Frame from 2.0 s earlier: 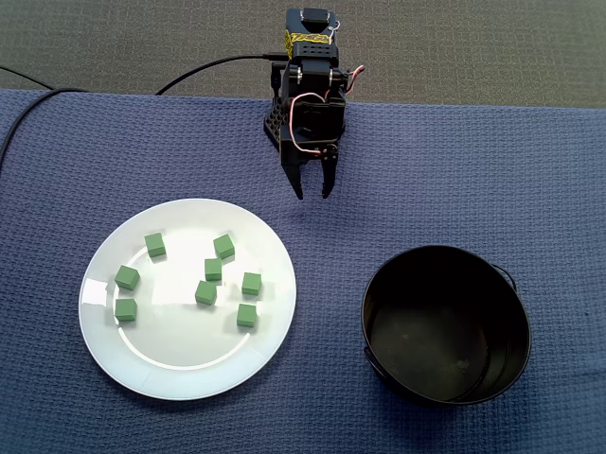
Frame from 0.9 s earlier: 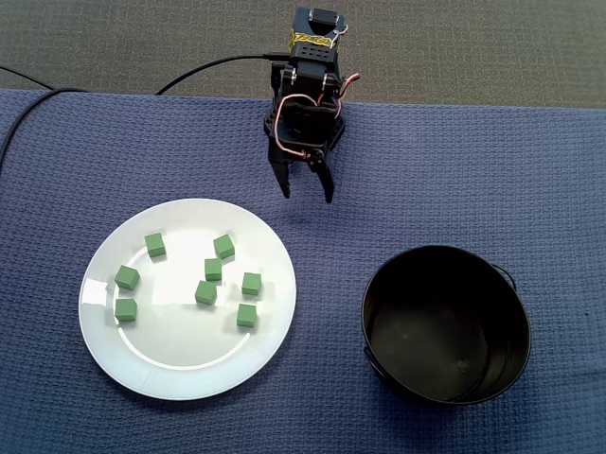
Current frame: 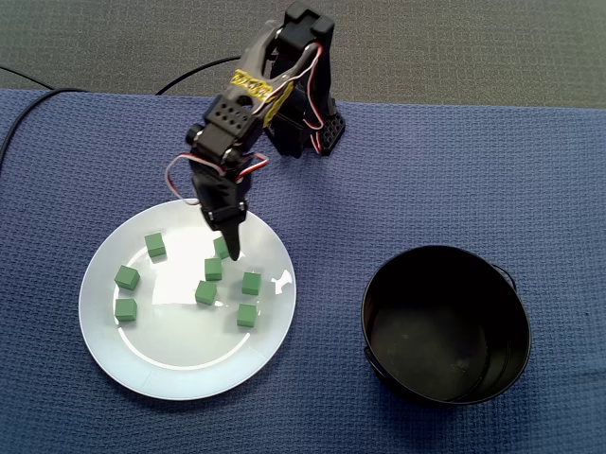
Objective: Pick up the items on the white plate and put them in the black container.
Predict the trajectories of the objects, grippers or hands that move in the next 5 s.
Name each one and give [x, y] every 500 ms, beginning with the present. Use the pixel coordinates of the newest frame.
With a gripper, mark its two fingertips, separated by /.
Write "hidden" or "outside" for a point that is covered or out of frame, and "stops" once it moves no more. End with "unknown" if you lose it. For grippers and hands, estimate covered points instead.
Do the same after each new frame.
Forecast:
green cube: [223, 247] [223, 247] [223, 247] [221, 245] [187, 212] [332, 201] [419, 240] [433, 305] [441, 343] stops
gripper: [220, 222]/[225, 248] [214, 224]/[219, 246] [217, 231]/[221, 246] [220, 234]/[221, 237] [180, 212]/[180, 214] [322, 171]/[325, 170] [427, 315]/[430, 316] [427, 323]/[438, 334] [344, 245]/[368, 267] [234, 234]/[225, 262] [252, 238]/[248, 267]

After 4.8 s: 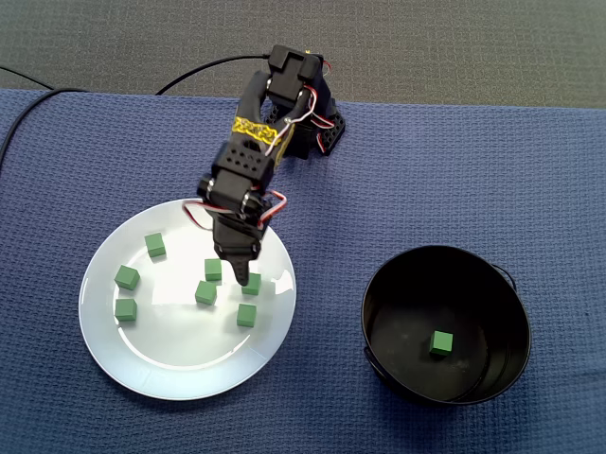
green cube: [251, 284] hidden hidden hidden [236, 252] [309, 199] [403, 228] [429, 284] [422, 304] [416, 321] [416, 321]
gripper: [248, 231]/[243, 260] [256, 247]/[253, 275] [257, 251]/[256, 277] [256, 257]/[255, 266] [249, 255]/[249, 258] [275, 202]/[276, 204] [421, 216]/[424, 216] [420, 299]/[423, 300] [366, 270]/[389, 295] [232, 285]/[220, 327] [235, 290]/[223, 332]

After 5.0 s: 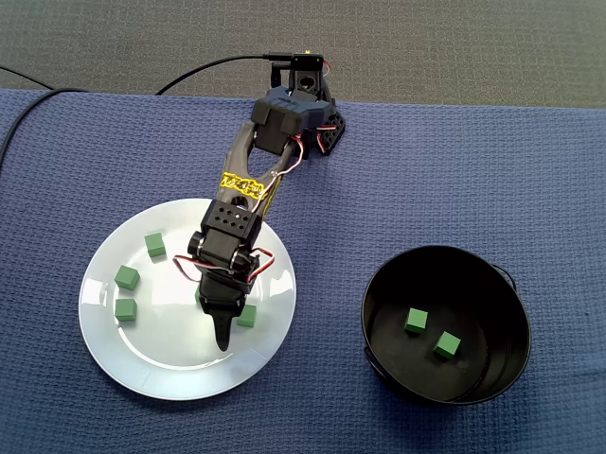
green cube: [447, 345] [447, 345] [447, 345] [447, 345] [447, 345] [453, 348] [459, 352] [465, 357] stops
green cube: [246, 315] hidden hidden [191, 270] [400, 182] [421, 260] [440, 325] [447, 330] stops
gripper: [235, 290]/[223, 332] [241, 304]/[234, 336] [244, 307]/[243, 310] [197, 270]/[196, 272] [382, 193]/[385, 193] [428, 289]/[431, 290] [410, 283]/[444, 303] [254, 212]/[257, 254] [214, 212]/[215, 258] [204, 213]/[210, 251] [208, 230]/[212, 263]

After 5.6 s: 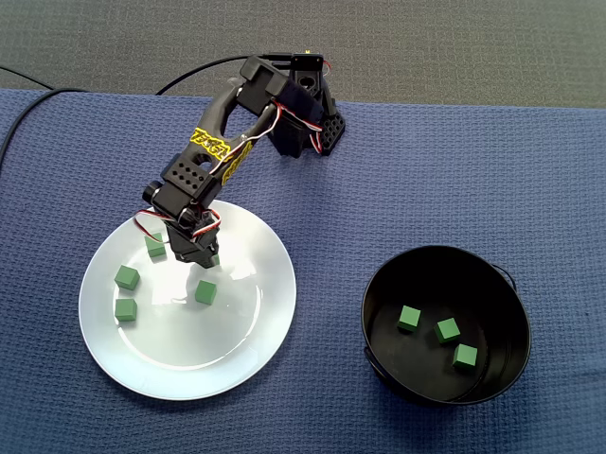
green cube: [210, 257] [185, 236] [224, 186] [393, 255] [429, 313] [431, 340] stops
gripper: [207, 241]/[208, 247] [201, 241]/[201, 244] [197, 182]/[198, 183] [411, 246]/[414, 245] [417, 306]/[422, 308] [341, 245]/[374, 267] [181, 174]/[189, 213] [156, 213]/[161, 254] [149, 230]/[155, 268] [148, 233]/[154, 262] [152, 236]/[153, 241]

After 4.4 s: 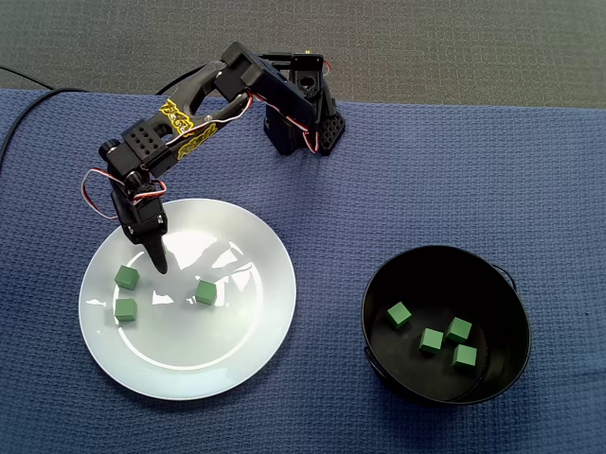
green cube: hidden [155, 246] [122, 230] [309, 235] [452, 248] [427, 290] [423, 306] stops
gripper: [147, 233]/[153, 263] [152, 235]/[155, 249] [125, 228]/[125, 231] [163, 140]/[166, 139] [442, 271]/[446, 269] [417, 291]/[442, 288] [292, 228]/[300, 243] [202, 239]/[202, 278] [207, 251]/[195, 293] [216, 261]/[203, 303] [214, 270]/[206, 298]

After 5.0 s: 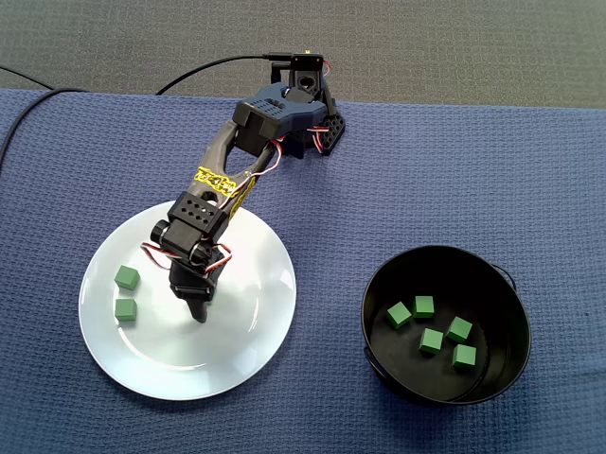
green cube: [458, 330] [458, 330] [458, 330] [458, 330] [458, 330] [471, 333] [479, 335] stops
green cube: hidden hidden hidden [353, 118] [446, 247] [444, 302] stops
gripper: [214, 270]/[206, 298] [212, 273]/[211, 276] [132, 196]/[130, 197] [364, 137]/[368, 135] [439, 285]/[443, 285] [419, 298]/[452, 306] [245, 223]/[296, 236] [129, 234]/[161, 255] [87, 260]/[108, 280] [97, 267]/[119, 285] [111, 266]/[132, 284]

